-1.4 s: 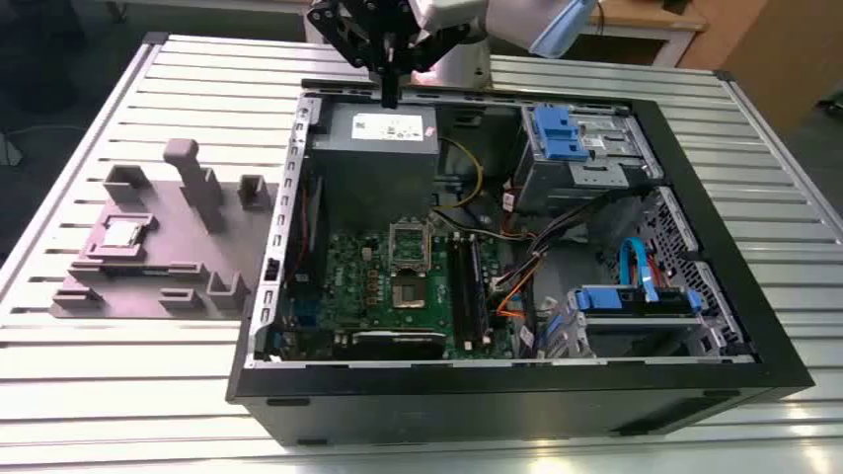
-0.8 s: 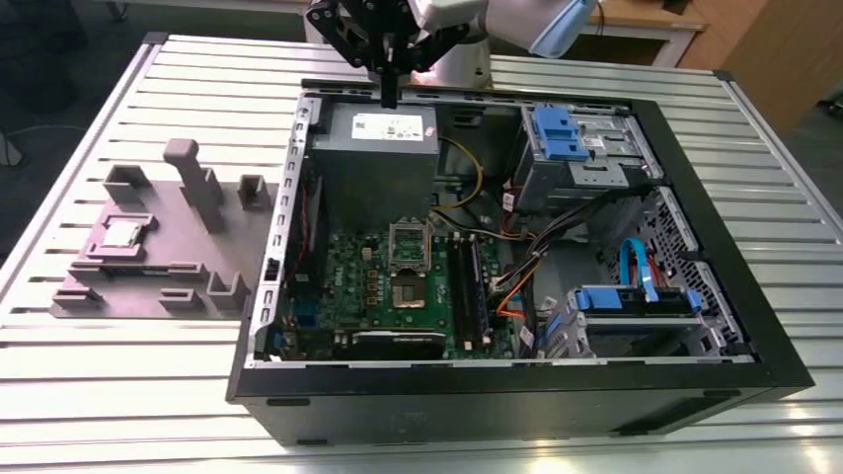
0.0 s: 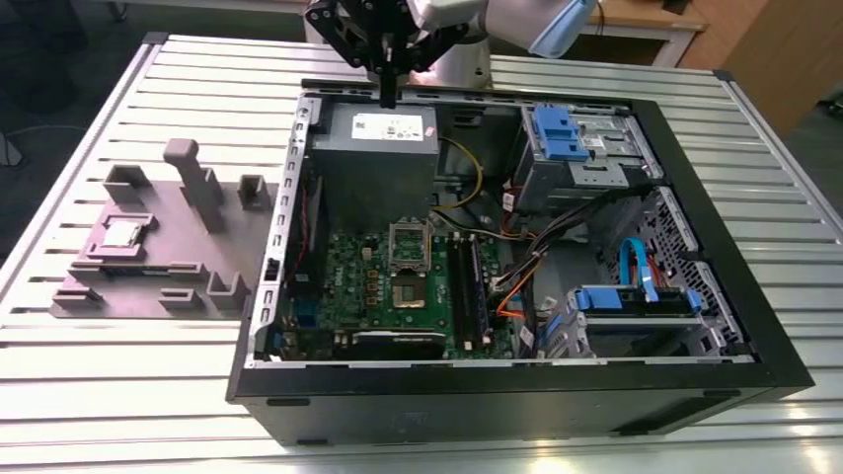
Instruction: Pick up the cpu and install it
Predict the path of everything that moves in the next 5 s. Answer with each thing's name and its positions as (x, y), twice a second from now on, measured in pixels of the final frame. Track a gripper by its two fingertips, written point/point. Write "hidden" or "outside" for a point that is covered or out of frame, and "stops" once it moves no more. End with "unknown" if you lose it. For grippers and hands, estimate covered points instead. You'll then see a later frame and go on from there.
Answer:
gripper: (390, 105)/(390, 105) (389, 105)/(389, 105) (385, 105)/(385, 105) (381, 105)/(381, 105) (380, 105)/(380, 105) (378, 105)/(378, 105) stops

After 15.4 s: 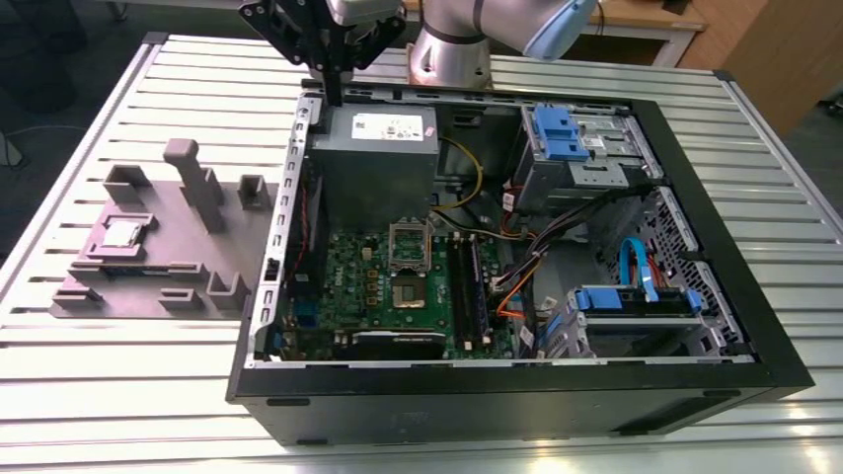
gripper: (338, 103)/(338, 103) (337, 103)/(336, 103) (334, 103)/(334, 103) (330, 103)/(330, 103) (328, 103)/(328, 103) (327, 103)/(327, 103) stops

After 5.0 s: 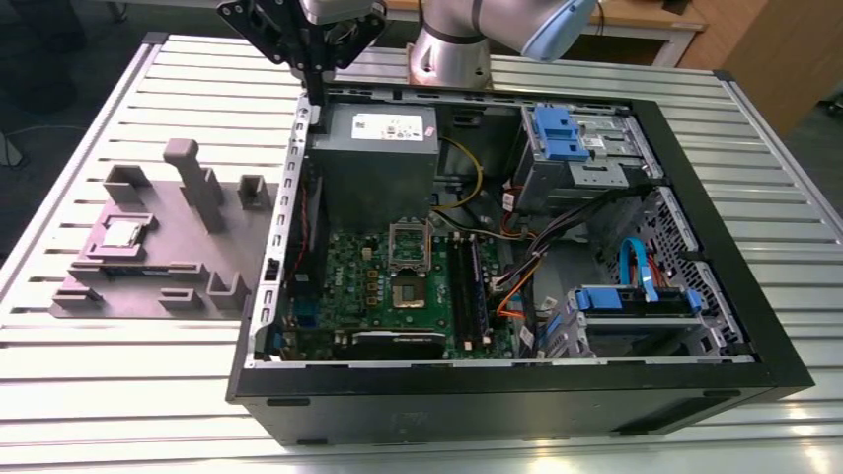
gripper: (321, 103)/(321, 103) (319, 103)/(319, 103) (313, 103)/(313, 103) (311, 103)/(310, 103) (309, 103)/(309, 103) (299, 103)/(299, 103) stops

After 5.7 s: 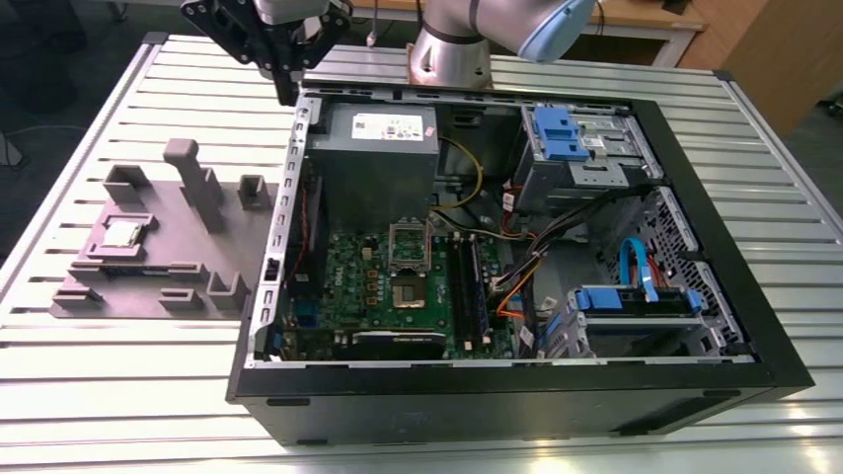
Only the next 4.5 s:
gripper: (292, 103)/(292, 103) (291, 103)/(290, 103) (289, 103)/(289, 103) (288, 103)/(287, 103) (283, 103)/(283, 103) (279, 103)/(279, 103) (276, 103)/(276, 103) stops

